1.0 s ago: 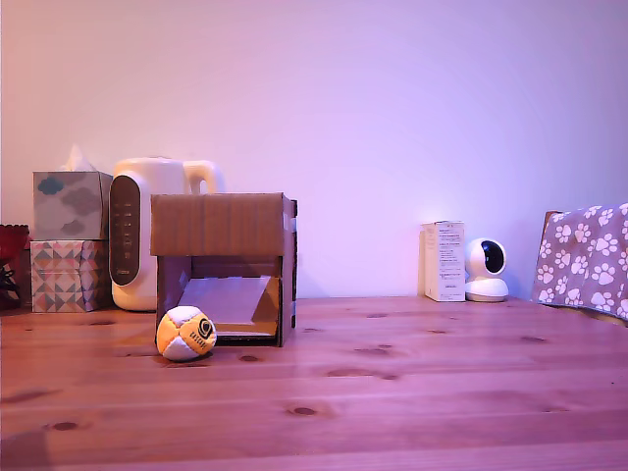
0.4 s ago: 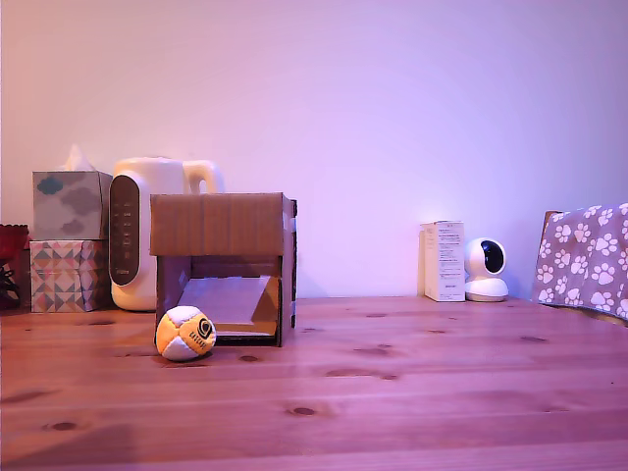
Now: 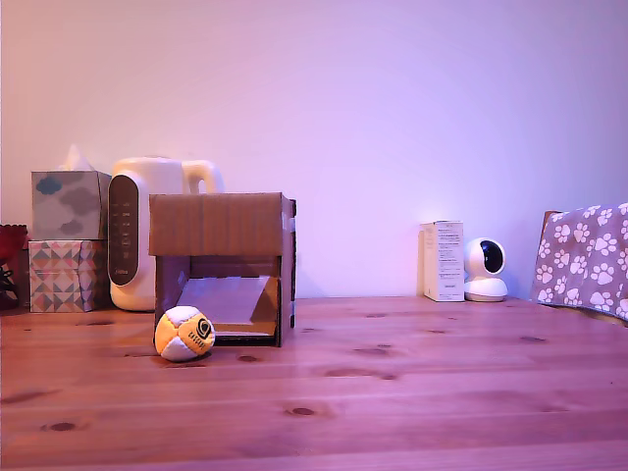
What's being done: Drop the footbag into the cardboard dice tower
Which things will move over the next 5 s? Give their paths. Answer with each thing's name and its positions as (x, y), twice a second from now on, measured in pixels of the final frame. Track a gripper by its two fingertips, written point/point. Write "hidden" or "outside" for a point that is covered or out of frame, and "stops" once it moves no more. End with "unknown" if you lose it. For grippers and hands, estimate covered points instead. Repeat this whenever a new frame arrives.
yellow and white footbag: (185, 334) (185, 334) (185, 334) (185, 334) (185, 334) (188, 313) (191, 292) (189, 253) (167, 141) (182, 106) (214, 134)
gripper: outside (47, 142)/(47, 141) (118, 238)/(119, 238) (118, 278)/(165, 264) (153, 292)/(207, 281) (162, 344)/(216, 334) (184, 342)/(198, 339) (179, 286)/(189, 283) (154, 158)/(164, 154) (178, 66)/(187, 62) (229, 133)/(238, 130)

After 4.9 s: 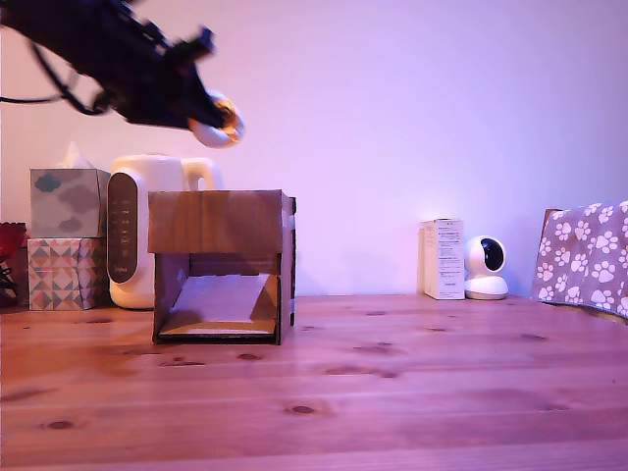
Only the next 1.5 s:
yellow and white footbag: (215, 120) (210, 190) (204, 260) (199, 331)
gripper: (221, 128)/(229, 125) (241, 163)/(249, 160) (218, 177)/(255, 166) (211, 129)/(216, 127)

